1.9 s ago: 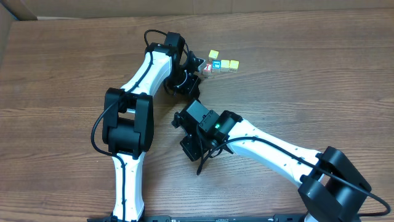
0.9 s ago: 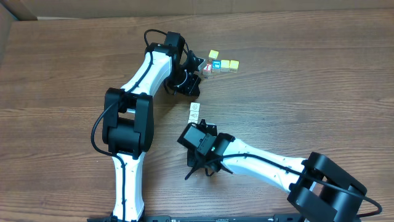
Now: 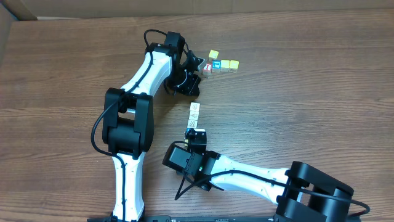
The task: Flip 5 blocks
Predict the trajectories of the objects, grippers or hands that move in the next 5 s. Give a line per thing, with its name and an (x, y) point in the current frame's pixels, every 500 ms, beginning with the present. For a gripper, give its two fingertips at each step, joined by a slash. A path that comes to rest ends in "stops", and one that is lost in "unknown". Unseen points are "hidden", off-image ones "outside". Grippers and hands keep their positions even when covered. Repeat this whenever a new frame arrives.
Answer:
robot's left gripper: (197, 93)/(197, 93) (197, 95)/(197, 95) (197, 95)/(197, 95) (197, 97)/(197, 97) (197, 99)/(197, 99) (196, 99)/(196, 99) (196, 100)/(196, 100) (195, 99)/(197, 99) (195, 94)/(201, 96) (181, 84)/(185, 84) (124, 86)/(129, 82)
robot's right gripper: (191, 160)/(191, 160) (192, 159)/(192, 159) (192, 153)/(192, 153) (193, 151)/(193, 151) (194, 150)/(194, 150) (194, 150)/(194, 150) (194, 150)/(194, 150) (194, 150)/(194, 150) (192, 151)/(196, 151) (205, 140)/(213, 140) (275, 97)/(305, 106)

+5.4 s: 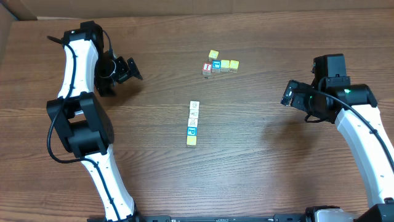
robot's right gripper: (285, 96)/(315, 107) (284, 96)/(314, 107) (284, 96)/(314, 107) (314, 93)/(349, 103) (363, 148)/outside (348, 129)/(383, 134) (329, 116)/(360, 117) (301, 121)/(329, 125) (291, 126)/(324, 122) stops

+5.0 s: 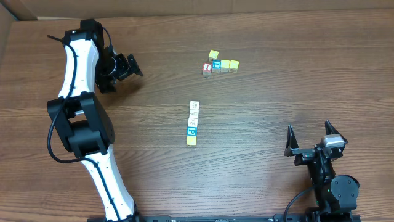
robot's left gripper: (118, 90)/(140, 75) (118, 88)/(140, 73) (84, 52)/(116, 35) (64, 104)/(105, 88) (68, 162)/(111, 147) (69, 174)/(113, 165) (51, 150)/(104, 154) (73, 126)/(116, 130) (97, 123)/(129, 120) (108, 134)/(138, 128) (110, 133)/(141, 129)

